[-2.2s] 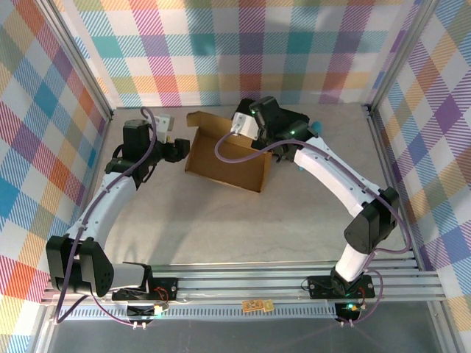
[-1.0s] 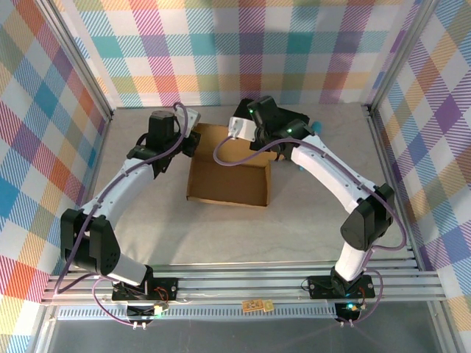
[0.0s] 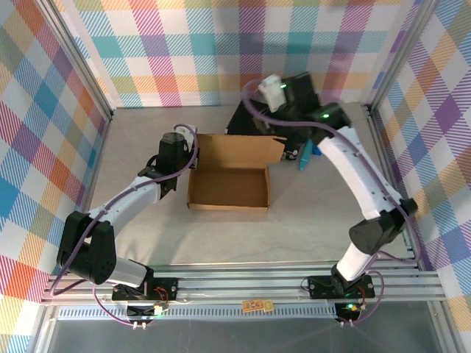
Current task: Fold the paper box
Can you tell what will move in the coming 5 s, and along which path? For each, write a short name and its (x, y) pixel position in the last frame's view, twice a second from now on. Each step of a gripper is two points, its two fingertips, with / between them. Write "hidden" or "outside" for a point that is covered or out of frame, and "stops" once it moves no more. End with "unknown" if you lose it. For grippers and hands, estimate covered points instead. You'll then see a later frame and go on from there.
brown cardboard box: (230, 171) (230, 170) (229, 170) (227, 171) (224, 174) (222, 180) (220, 186) (222, 184) stops
robot's left gripper: (191, 145)/(191, 145) (191, 143)/(191, 143) (189, 143)/(190, 143) (188, 144)/(188, 144) (188, 147)/(188, 147) (186, 153)/(186, 153) (182, 162)/(185, 161) (179, 184)/(187, 179) (170, 196)/(185, 183) (167, 187)/(177, 177) (173, 199)/(186, 185)
robot's right gripper: (260, 118)/(276, 107) (297, 108)/(306, 115) (269, 132)/(278, 145) (264, 141)/(272, 155) (257, 143)/(262, 157) (256, 153)/(260, 161) (256, 164)/(260, 169) (255, 175)/(259, 178) stops

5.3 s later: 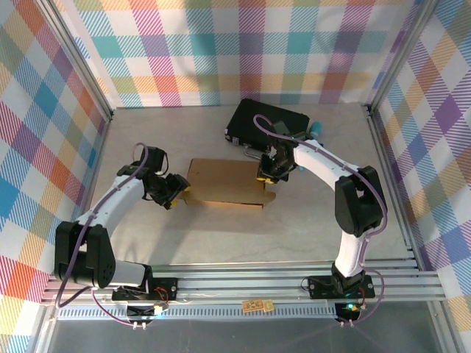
brown cardboard box: (225, 182) (225, 183) (225, 183) (223, 183) (220, 184) (218, 182) (216, 178) (218, 172) (225, 168) (229, 172) (231, 176)
robot's left gripper: (177, 201)/(187, 190) (172, 204)/(184, 194) (173, 184)/(187, 174) (183, 193)/(191, 188) (181, 190)/(185, 188) (178, 190)/(180, 188) (178, 189)/(180, 187) (168, 183)/(177, 172) (169, 192)/(173, 171) (192, 198)/(190, 174) (200, 191)/(195, 168)
robot's right gripper: (259, 179)/(263, 181) (260, 177)/(271, 181) (259, 171)/(272, 179) (256, 182)/(269, 191) (256, 177)/(266, 186) (252, 177)/(261, 186) (240, 173)/(246, 182) (240, 166)/(244, 175) (252, 152)/(257, 164) (256, 158)/(261, 171) (257, 163)/(261, 175)

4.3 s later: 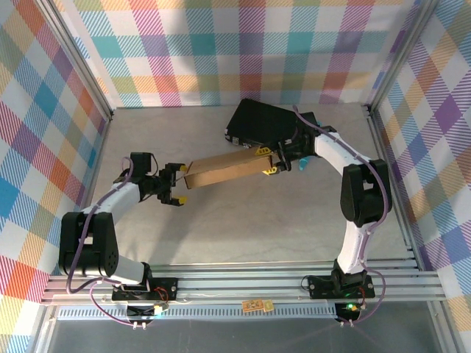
brown cardboard box: (228, 169) (230, 176) (233, 174) (232, 175) (225, 181) (214, 190) (210, 193) stops
robot's left gripper: (187, 196)/(188, 172) (197, 194)/(192, 171) (204, 187)/(199, 168) (203, 183)/(199, 170) (197, 193)/(194, 179) (183, 210)/(180, 197) (177, 210)/(175, 197) stops
robot's right gripper: (256, 157)/(260, 169) (257, 163)/(261, 175) (259, 161)/(263, 174) (260, 162)/(264, 175) (263, 161)/(271, 178) (282, 155)/(289, 163) (268, 174)/(276, 168) (260, 175)/(265, 171) (262, 175)/(263, 173) (260, 175)/(261, 175) (259, 177)/(259, 177)

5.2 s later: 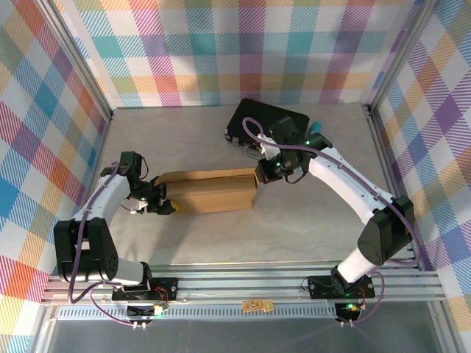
brown cardboard box: (210, 191) (209, 192) (209, 193) (208, 193) (208, 202) (208, 200) (208, 199) stops
robot's left gripper: (177, 207)/(175, 195) (177, 208)/(175, 195) (177, 208)/(175, 196) (172, 212)/(170, 190) (150, 219)/(155, 193) (129, 204)/(137, 190) (134, 197)/(147, 188) (142, 183)/(157, 181) (150, 183)/(161, 182) (160, 182)/(161, 182) (160, 180)/(160, 180)
robot's right gripper: (257, 178)/(258, 178) (255, 178)/(255, 178) (254, 180)/(254, 180) (253, 180)/(254, 179) (248, 172)/(248, 172) (244, 167)/(245, 167) (246, 170)/(247, 170) stops

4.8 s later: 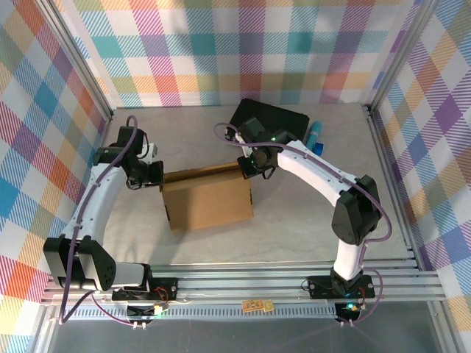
brown cardboard box: (207, 196) (207, 195) (208, 193) (208, 191) (210, 192) (213, 194) (214, 194) (215, 196) (217, 199) stops
robot's left gripper: (160, 181)/(160, 181) (160, 177)/(160, 177) (162, 174)/(162, 174) (164, 172)/(164, 171) (167, 173)/(167, 173) (168, 178)/(168, 178) (170, 180)/(170, 180) (169, 183)/(169, 183) (171, 191)/(171, 191) stops
robot's right gripper: (247, 171)/(247, 171) (247, 169)/(248, 169) (249, 168)/(249, 168) (250, 168)/(250, 168) (251, 168)/(252, 168) (252, 169)/(252, 168) (253, 168)/(254, 168) (253, 167)/(254, 167) (255, 169)/(255, 169) (252, 171)/(261, 170) (253, 166)/(268, 171)

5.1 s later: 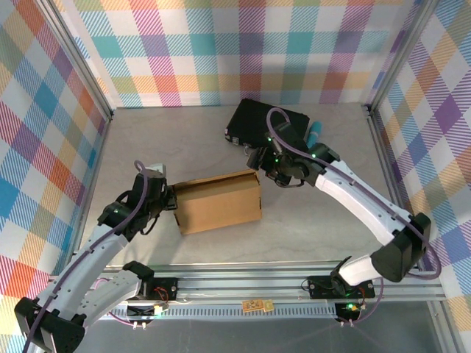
brown cardboard box: (217, 201) (216, 201) (216, 204) (218, 207) (218, 209) (218, 209) (218, 208) (219, 207) (221, 208) (223, 210) (226, 208)
robot's left gripper: (170, 192)/(170, 192) (168, 193)/(168, 193) (168, 194)/(168, 194) (167, 198)/(170, 197) (158, 207)/(171, 200) (164, 220)/(170, 201) (177, 215)/(178, 205) (178, 215)/(177, 211) (179, 214)/(179, 211) (181, 216)/(182, 213) (184, 247)/(185, 245)
robot's right gripper: (252, 164)/(270, 174) (252, 164)/(260, 188) (250, 175)/(255, 196) (253, 180)/(256, 194) (253, 182)/(257, 194) (254, 183)/(257, 193) (255, 185)/(258, 195) (257, 189)/(259, 196) (259, 190)/(264, 201) (262, 200)/(269, 209) (273, 233)/(279, 238)

